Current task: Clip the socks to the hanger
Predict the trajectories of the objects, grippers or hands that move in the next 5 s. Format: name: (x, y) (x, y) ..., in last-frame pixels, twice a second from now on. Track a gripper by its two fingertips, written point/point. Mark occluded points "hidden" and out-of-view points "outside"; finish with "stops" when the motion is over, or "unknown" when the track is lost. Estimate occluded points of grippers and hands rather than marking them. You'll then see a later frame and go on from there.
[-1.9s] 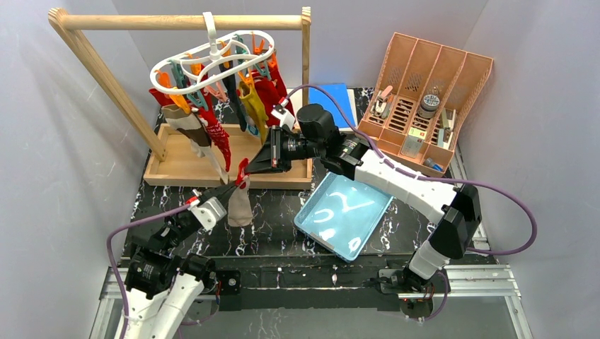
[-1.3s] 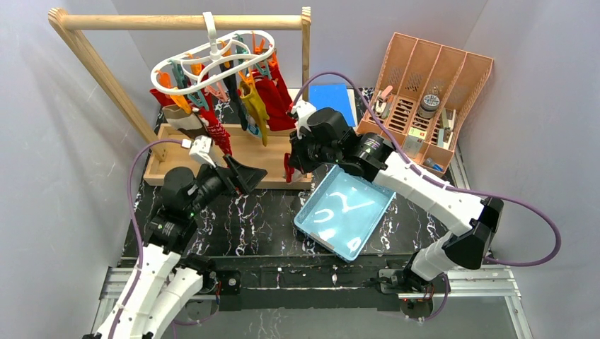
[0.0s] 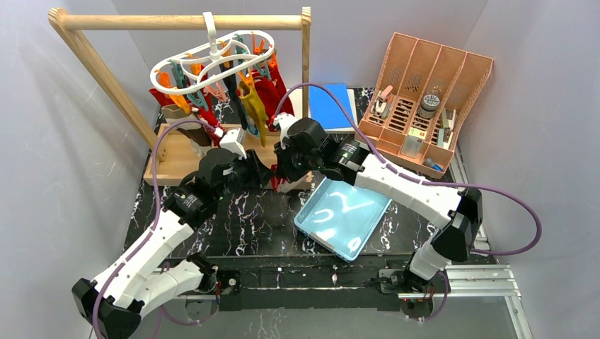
beige sock with red cuff: (285, 179) (276, 176) (269, 166) (284, 167) (271, 171) (265, 175) (262, 173) (262, 171) (262, 175) (263, 175) (246, 174)
robot's left gripper: (264, 173)/(272, 172) (257, 161)/(259, 161) (253, 156)/(256, 156) (241, 159)/(262, 163) (254, 165)/(271, 187) (257, 161)/(269, 176) (250, 162)/(266, 181) (254, 165)/(264, 176) (252, 165)/(262, 176) (249, 168)/(251, 170) (238, 164)/(240, 165)
robot's right gripper: (277, 174)/(277, 174) (281, 160)/(281, 160) (279, 154)/(279, 154) (276, 155)/(276, 155) (271, 160)/(271, 160) (265, 162)/(265, 162) (262, 160)/(262, 160) (259, 160)/(259, 160) (257, 161)/(257, 161) (259, 160)/(259, 160) (258, 159)/(276, 150)

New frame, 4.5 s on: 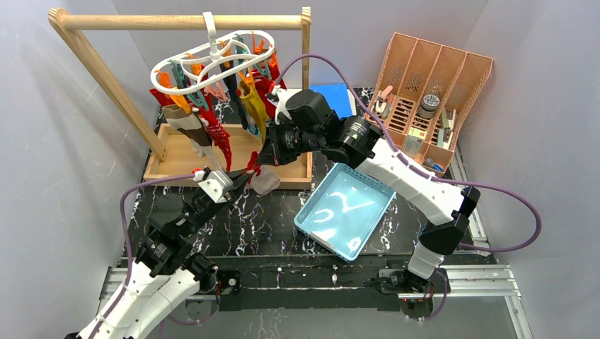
beige sock with red cuff: (263, 175) (245, 173) (224, 172) (224, 170) stops
robot's left gripper: (252, 168)/(254, 170) (241, 165)/(243, 167) (212, 153)/(214, 154) (212, 149)/(214, 149) stops
robot's right gripper: (258, 160)/(258, 160) (258, 162)/(275, 154) (245, 117)/(265, 101) (219, 103)/(232, 93) (220, 84)/(230, 79) (223, 95)/(237, 88) (213, 104)/(235, 90) (204, 93)/(225, 80) (203, 89)/(225, 77) stops

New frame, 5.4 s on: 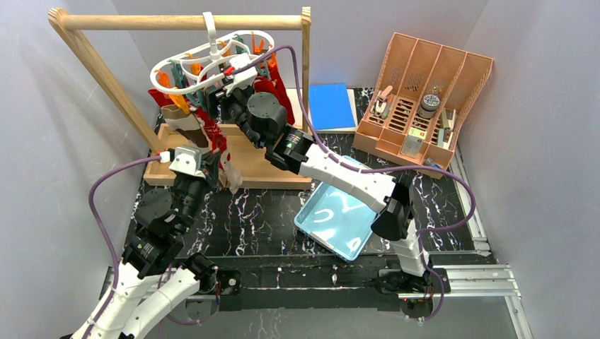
beige sock with red cuff: (227, 169) (226, 168) (226, 167) (227, 165) (226, 164) (225, 163) (221, 164) (215, 165) stops
robot's left gripper: (217, 149)/(219, 150) (217, 150)/(219, 150) (217, 149)/(219, 150) (217, 147)/(219, 148) (218, 145)/(220, 145) (215, 145)/(218, 145) (208, 146)/(211, 147) (199, 148)/(202, 149) stops
robot's right gripper: (202, 90)/(225, 79) (206, 86)/(224, 79) (208, 83)/(221, 77) (204, 86)/(212, 81) (197, 89)/(217, 79) (201, 91)/(221, 82) (205, 84)/(214, 80) (205, 83)/(218, 78) (223, 84)/(241, 78) (210, 99)/(235, 86) (212, 95)/(242, 80)

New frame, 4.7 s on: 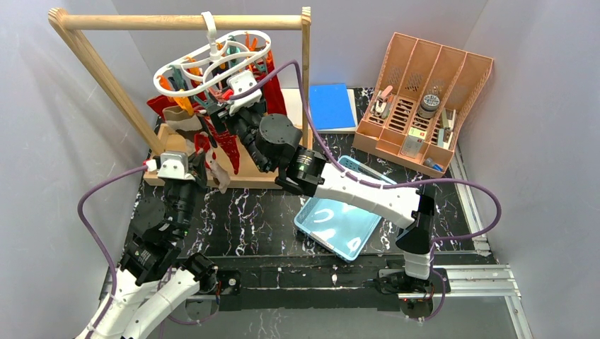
robot's right gripper: (211, 98)/(237, 85) (212, 93)/(242, 79) (207, 95)/(238, 80) (203, 96)/(233, 81) (197, 93)/(223, 81) (196, 86)/(215, 77) (224, 72)/(241, 67) (233, 78)/(256, 70) (231, 92)/(255, 80) (228, 93)/(253, 79) (217, 97)/(243, 80)

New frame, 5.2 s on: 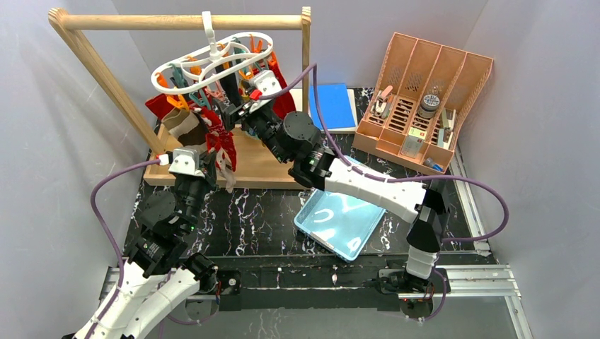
beige sock with red cuff: (222, 167) (222, 167) (222, 167) (222, 167) (222, 167) (221, 167) (221, 167) (225, 164) (239, 155) (255, 144) (257, 143)
white oval clip hanger: (213, 62) (213, 61) (213, 61) (212, 61) (211, 61) (214, 61) (217, 62) (220, 61) (231, 57) (241, 55) (229, 66)
robot's left gripper: (212, 149)/(214, 150) (212, 149)/(214, 150) (212, 149)/(214, 150) (213, 150)/(216, 150) (213, 150)/(216, 150) (213, 150)/(215, 150) (212, 150)/(215, 150) (214, 150)/(216, 151) (215, 141)/(218, 141) (238, 126)/(240, 127) (250, 121)/(252, 122)
robot's right gripper: (215, 97)/(242, 80) (207, 95)/(233, 78) (204, 92)/(231, 76) (201, 93)/(229, 76) (198, 91)/(227, 75) (195, 89)/(221, 75) (200, 87)/(216, 78) (206, 86)/(211, 83) (217, 86)/(222, 84) (246, 81)/(250, 80) (246, 83)/(262, 78)

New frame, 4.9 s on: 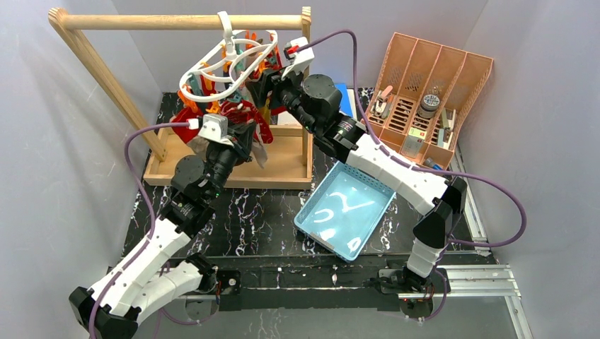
beige sock with red cuff: (257, 142) (258, 143) (256, 145) (253, 146) (238, 155) (221, 169) stops
robot's left gripper: (251, 120)/(254, 121) (253, 121)/(255, 121) (251, 120)/(253, 121) (250, 120)/(252, 121) (225, 135)/(228, 136) (215, 151)/(217, 152) stops
robot's right gripper: (247, 81)/(266, 74) (240, 84)/(262, 71) (241, 96)/(264, 80) (237, 94)/(260, 76) (242, 101)/(264, 83) (220, 106)/(244, 87) (214, 100)/(239, 86) (212, 92)/(239, 78) (205, 88)/(231, 76) (206, 85)/(227, 75) (210, 85)/(221, 80)

